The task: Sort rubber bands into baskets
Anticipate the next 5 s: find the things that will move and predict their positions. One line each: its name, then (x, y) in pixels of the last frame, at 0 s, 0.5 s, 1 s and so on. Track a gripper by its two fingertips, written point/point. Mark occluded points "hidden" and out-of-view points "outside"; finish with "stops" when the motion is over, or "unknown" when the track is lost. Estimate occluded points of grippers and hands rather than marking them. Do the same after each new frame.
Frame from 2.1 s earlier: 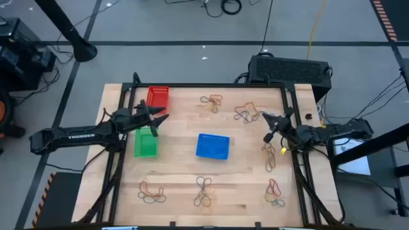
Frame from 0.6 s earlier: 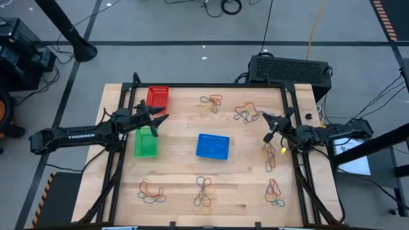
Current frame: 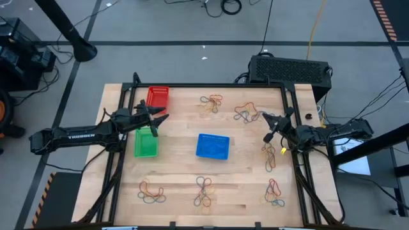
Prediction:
robot's left gripper: (166, 109)/(169, 115) (166, 109)/(169, 115) (166, 108)/(169, 115) (168, 111)/(169, 117) (179, 118)/(180, 125) (187, 115)/(188, 123) (188, 120)/(188, 128) (189, 132)/(189, 141) (190, 137)/(190, 146) stops
robot's right gripper: (262, 114)/(262, 114) (262, 114)/(262, 114) (261, 114)/(261, 114) (256, 122)/(256, 122) (257, 110)/(257, 110) (255, 118)/(255, 118) (251, 133)/(252, 132) (252, 138)/(252, 136) (256, 147)/(256, 144) (263, 154)/(262, 151) (266, 152)/(264, 147)

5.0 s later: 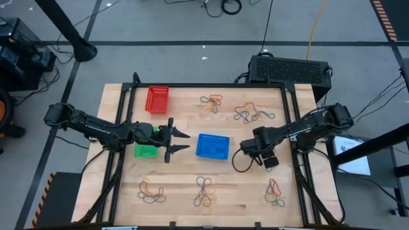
blue rubber band: (270, 159) (270, 159) (269, 159) (266, 159) (260, 158) (254, 154) (247, 150) (258, 152) hidden hidden hidden
robot's left gripper: (190, 137)/(190, 146) (191, 135)/(190, 144) (191, 135)/(190, 144) (191, 135)/(190, 144) (190, 135)/(190, 144) (191, 134)/(191, 143) (196, 135)/(195, 144) (212, 146)/(210, 155) stops
robot's right gripper: (266, 152)/(264, 147) (265, 152)/(264, 148) (265, 153)/(265, 152) (253, 150)/(253, 150) (260, 137)/(260, 137) (267, 123)/(267, 123) (261, 127)/(261, 127) (275, 138)/(275, 138) (277, 150)/(277, 150) (273, 154)/(274, 151) (275, 147)/(276, 142)

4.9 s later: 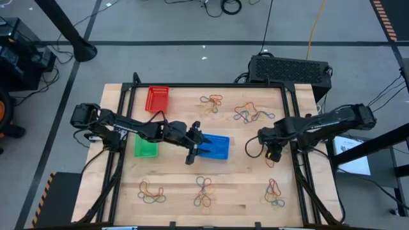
blue rubber band: hidden hidden hidden hidden hidden hidden (244, 144) (221, 144) hidden hidden hidden
robot's left gripper: (212, 143)/(211, 152) (213, 143)/(211, 151) (212, 143)/(211, 152) (212, 143)/(211, 152) (211, 145)/(210, 153) (208, 146)/(207, 154) (185, 126)/(188, 134) (179, 120)/(183, 128) stops
robot's right gripper: (274, 148)/(275, 143) (279, 145)/(279, 140) (279, 146)/(280, 142) (281, 143)/(281, 143) (280, 134)/(280, 134) (271, 133)/(271, 133) (245, 136)/(245, 136) (217, 139)/(217, 139) (213, 137)/(213, 137) (214, 148)/(214, 147) (218, 147)/(218, 140)

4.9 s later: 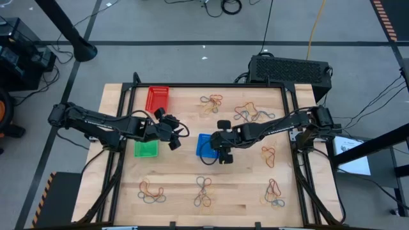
blue rubber band: (200, 191) (200, 191) (200, 191) (200, 191) (201, 189) (204, 180) (208, 172) (214, 143) hidden hidden hidden
blue plastic basket: (213, 146) (213, 146) (213, 146) (214, 145) (218, 139) stops
robot's left gripper: (180, 121)/(183, 128) (186, 118)/(190, 126) (191, 138)/(192, 147) (184, 149)/(185, 157) (177, 159)/(177, 167) (178, 160)/(178, 168) (175, 152)/(175, 161) (170, 146)/(171, 155) stops
robot's right gripper: (216, 146)/(216, 141) (214, 166)/(212, 159) (199, 177)/(197, 171) (196, 180)/(194, 174) (199, 182)/(198, 176) (198, 180)/(198, 180) (203, 170)/(203, 170) (215, 137)/(215, 137) (222, 128)/(222, 128) (218, 136)/(218, 136) (211, 137)/(211, 137)

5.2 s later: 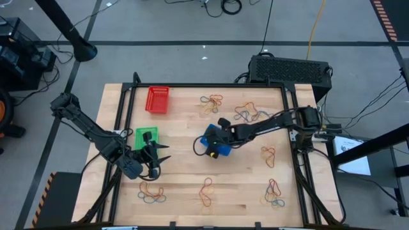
blue plastic basket: (218, 140) (217, 145) (216, 149) stops
robot's left gripper: (169, 147)/(171, 156) (169, 148)/(171, 157) (169, 148)/(171, 157) (169, 148)/(171, 157) (169, 148)/(171, 157) (170, 150)/(170, 159) (170, 154)/(170, 163) (168, 163)/(168, 172) (172, 174)/(171, 183) (174, 171)/(172, 180) (175, 171)/(173, 180)
robot's right gripper: (209, 137)/(209, 137) (206, 147)/(206, 147) (207, 157)/(207, 157) (206, 146)/(206, 146) (204, 139)/(204, 139) (210, 147)/(210, 147) (213, 148)/(214, 144) (223, 164)/(224, 160) (253, 196)/(254, 192) (277, 204)/(279, 200) (281, 208)/(282, 203)

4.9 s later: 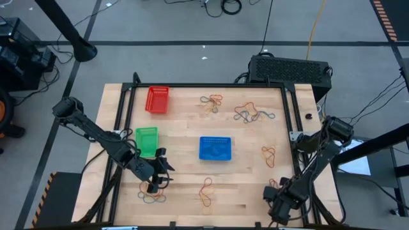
blue rubber band: hidden hidden hidden hidden (273, 196) (272, 196) (256, 176) (240, 152) (220, 148) stops
robot's left gripper: (175, 171)/(173, 180) (175, 171)/(173, 180) (175, 171)/(173, 180) (175, 170)/(173, 179) (175, 170)/(174, 179) (175, 169)/(174, 178) (175, 169)/(174, 178) (177, 151)/(177, 159) (160, 128)/(164, 136) stops
robot's right gripper: (281, 208)/(282, 203) (282, 209)/(283, 205) (286, 208)/(286, 208) (288, 210)/(288, 210) (279, 205)/(279, 205) (273, 195)/(273, 195) (262, 185)/(262, 185) (240, 155)/(240, 155) (220, 146)/(220, 146) (216, 141)/(216, 141) (214, 147)/(215, 144)

